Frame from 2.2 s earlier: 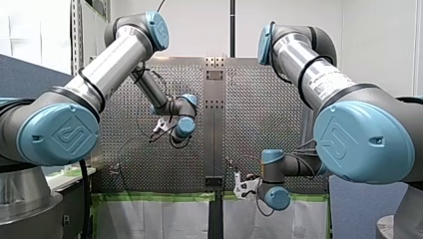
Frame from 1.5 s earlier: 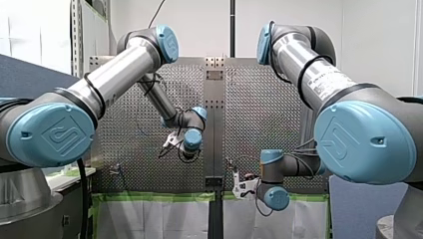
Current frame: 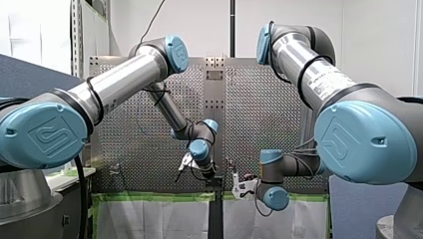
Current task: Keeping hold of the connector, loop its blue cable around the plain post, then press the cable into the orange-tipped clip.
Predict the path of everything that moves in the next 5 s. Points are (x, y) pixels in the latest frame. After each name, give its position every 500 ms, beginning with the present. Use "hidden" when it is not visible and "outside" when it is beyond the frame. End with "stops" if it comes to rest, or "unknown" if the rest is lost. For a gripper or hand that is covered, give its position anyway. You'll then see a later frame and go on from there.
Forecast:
blue cable with connector: (190, 158) (190, 158) (191, 158) (191, 157) (192, 156) (193, 155) (195, 154) stops
robot's left gripper: (212, 176) (211, 177) (219, 174) (217, 172) (218, 171) (217, 170) (217, 165) (216, 161) (216, 157) stops
robot's right gripper: (250, 181) (251, 181) (252, 181) (255, 180) (258, 177) (261, 174) (264, 172) (266, 169) (266, 164) stops

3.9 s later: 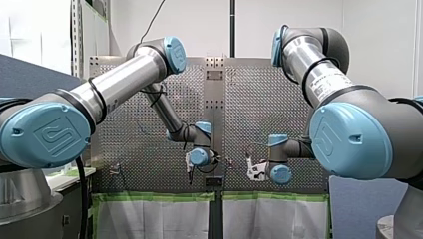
robot's left gripper: (216, 158) (216, 156) (215, 157) (212, 163) (217, 155) (220, 166) (220, 169) (220, 168) (217, 169) (215, 172) (211, 173)
robot's right gripper: (266, 165) (266, 161) (267, 161) (267, 162) (266, 163) (266, 163) (266, 163) (266, 163) (265, 169) (257, 180) (255, 186)

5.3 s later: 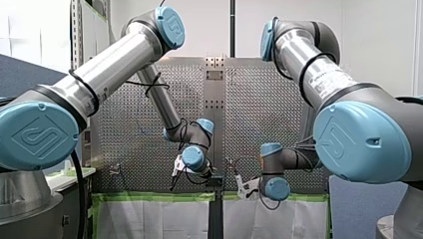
robot's left gripper: (209, 173) (207, 172) (206, 169) (206, 171) (206, 168) (205, 174) (206, 174) (206, 175) (212, 176) (215, 169) (216, 165)
robot's right gripper: (257, 184) (254, 181) (252, 181) (251, 181) (250, 181) (249, 181) (249, 181) (249, 181) (254, 180) (259, 176) (260, 172)

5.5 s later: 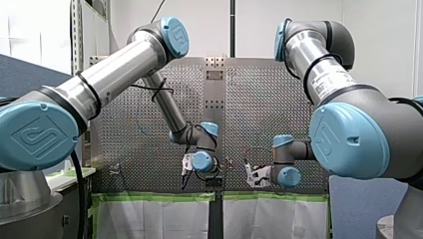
blue cable with connector: (196, 154) (196, 154) (198, 153) (200, 152) (201, 151) (201, 151) stops
robot's left gripper: (215, 166) (214, 166) (214, 166) (215, 164) (215, 164) (214, 168) (210, 162) (207, 161) (207, 161) (208, 165) (217, 163)
robot's right gripper: (260, 172) (261, 171) (265, 167) (269, 166) (272, 164) (274, 162) (277, 155) (277, 152) (276, 152) (276, 154) (276, 156)

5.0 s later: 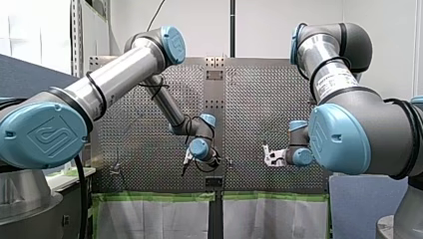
robot's left gripper: (217, 163) (219, 168) (225, 170) (228, 166) (229, 164) (228, 166) (224, 154) (224, 140) (217, 133) (207, 128) (201, 126)

